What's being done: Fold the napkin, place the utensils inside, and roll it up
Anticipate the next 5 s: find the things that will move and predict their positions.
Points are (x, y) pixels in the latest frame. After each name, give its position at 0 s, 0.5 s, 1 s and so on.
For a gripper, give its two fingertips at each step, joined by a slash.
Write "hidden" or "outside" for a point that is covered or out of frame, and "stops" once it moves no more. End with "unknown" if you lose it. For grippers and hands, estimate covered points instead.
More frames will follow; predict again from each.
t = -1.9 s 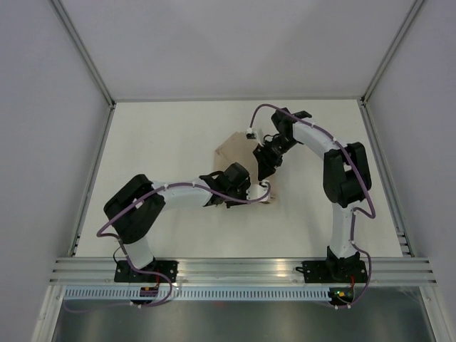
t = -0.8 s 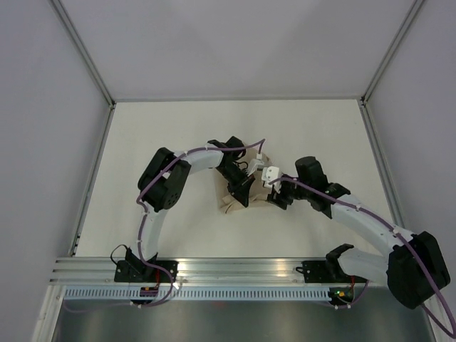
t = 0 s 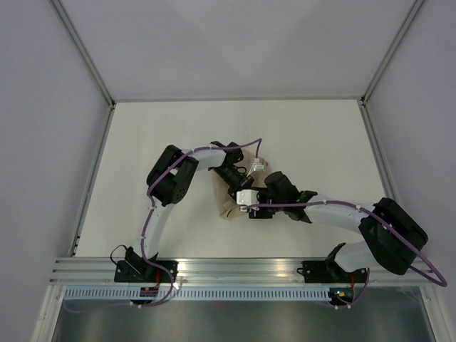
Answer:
beige cloth napkin: (242, 180) (242, 180) (241, 180) (240, 182) (242, 184) (244, 183) (248, 182) (249, 181) (250, 181) (251, 180) (254, 179)
robot's left gripper: (248, 211)/(248, 211) (248, 211)/(248, 211) (247, 210)/(247, 210) (246, 196)/(247, 198) (233, 169)/(236, 171) (208, 134)/(216, 138) (211, 160)/(221, 168) (236, 193)/(241, 203) (243, 205)/(246, 215) (248, 204)/(249, 207) (252, 205)/(253, 207)
robot's right gripper: (254, 211)/(254, 197) (252, 215)/(251, 202) (250, 210)/(249, 206) (248, 212)/(248, 209) (249, 212)/(248, 209) (249, 210)/(249, 208) (250, 209)/(250, 207) (251, 208)/(251, 206) (252, 208)/(252, 206) stops

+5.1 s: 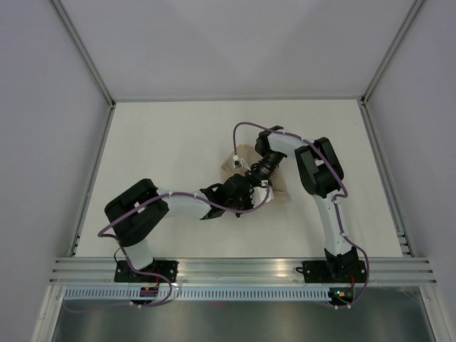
beige cloth napkin: (255, 179) (259, 185) (258, 186) (258, 188) (256, 189) (256, 188) (256, 186) (257, 185) (260, 183) stops
robot's left gripper: (252, 204)/(253, 207) (255, 209)/(255, 211) (254, 208)/(255, 210) (254, 210)/(255, 211) (254, 211)/(255, 211) (254, 207)/(257, 208) (247, 178)/(249, 178) (232, 172)/(236, 175) (249, 199)/(253, 207) (256, 204)/(258, 212) (261, 205)/(262, 209)
robot's right gripper: (255, 206)/(255, 202) (253, 170)/(257, 163) (287, 159)/(292, 153) (272, 209)/(274, 194) (261, 216)/(261, 202) (260, 207)/(260, 203) (261, 204)/(261, 201) (262, 203)/(262, 201) (263, 203)/(263, 202) stops

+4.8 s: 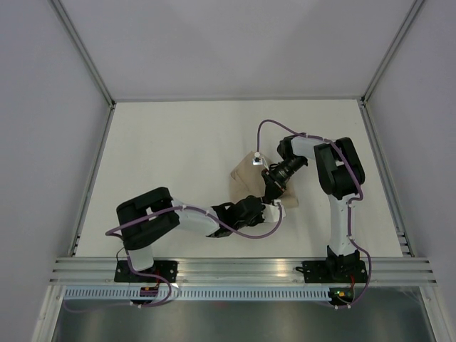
beige cloth napkin: (261, 185) (265, 185) (270, 188) (272, 193) (271, 195) (268, 198) (267, 198) (266, 196) stops
robot's left gripper: (258, 202)/(261, 211) (262, 205)/(264, 210) (265, 207)/(266, 212) (267, 212)/(268, 215) (266, 214)/(268, 216) (265, 218)/(266, 219) (264, 215)/(266, 215) (256, 182)/(261, 183) (232, 174)/(239, 176) (251, 196)/(257, 207) (256, 208)/(259, 220)
robot's right gripper: (265, 204)/(265, 203) (267, 205)/(267, 204) (270, 197)/(271, 191) (295, 173)/(299, 164) (283, 210)/(287, 191) (271, 221)/(271, 203) (270, 217)/(270, 211) (270, 215)/(269, 211) stops

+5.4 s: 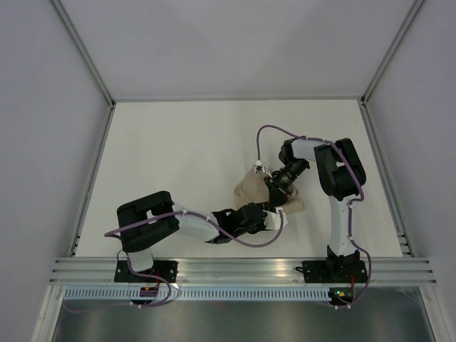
robot's left gripper: (262, 207)/(264, 217) (267, 212)/(267, 213) (266, 211)/(267, 213) (267, 209)/(267, 209) (266, 209)/(266, 209) (263, 212)/(265, 213) (263, 212)/(265, 214) (256, 196)/(260, 199) (231, 161)/(237, 165) (241, 177)/(248, 185) (260, 201)/(264, 211)
robot's right gripper: (270, 212)/(270, 210) (273, 213)/(273, 210) (271, 196)/(272, 187) (285, 178)/(290, 166) (280, 211)/(283, 195) (274, 216)/(276, 200) (275, 214)/(275, 207) (271, 213)/(271, 207) (270, 209)/(270, 205) (268, 206)/(268, 203) (268, 205)/(268, 203)

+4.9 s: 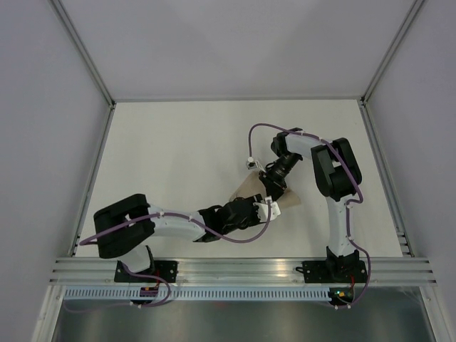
robot's left gripper: (259, 200)/(263, 210) (260, 201)/(264, 213) (262, 202)/(263, 206) (263, 202)/(264, 205) (262, 202)/(263, 205) (261, 200)/(262, 202) (262, 200)/(263, 201) (261, 200)/(264, 202) (260, 198)/(263, 200) (251, 181)/(255, 183) (223, 171)/(229, 174)
robot's right gripper: (268, 205)/(268, 203) (268, 205)/(268, 203) (268, 205)/(268, 203) (266, 202)/(267, 196) (270, 175)/(275, 167) (284, 185)/(291, 172) (270, 210)/(273, 192) (267, 209)/(269, 195) (266, 200)/(267, 196) (263, 198)/(264, 195) (262, 194)/(262, 192)

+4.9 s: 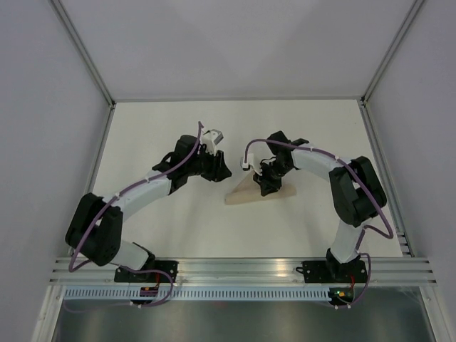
beige cloth napkin: (260, 191) (260, 190) (259, 190) (259, 190) (260, 190) (261, 190) (261, 191) (260, 193) (260, 197) (258, 200) (255, 201)
robot's left gripper: (225, 170)/(231, 173) (243, 183)/(249, 192) (250, 188)/(255, 200) (255, 191)/(259, 201) (256, 192)/(258, 198) (258, 193)/(260, 198) (259, 193)/(260, 197) (258, 193)/(260, 196) (258, 198)/(260, 200) (257, 199)/(260, 202) (250, 188)/(254, 192)
robot's right gripper: (262, 194)/(262, 192) (261, 193)/(261, 191) (259, 194)/(260, 192) (260, 194)/(260, 192) (259, 196)/(261, 191) (263, 178)/(268, 173) (287, 157)/(295, 150) (279, 197)/(286, 182) (265, 208)/(268, 191) (266, 201)/(266, 195) (263, 203)/(263, 197)

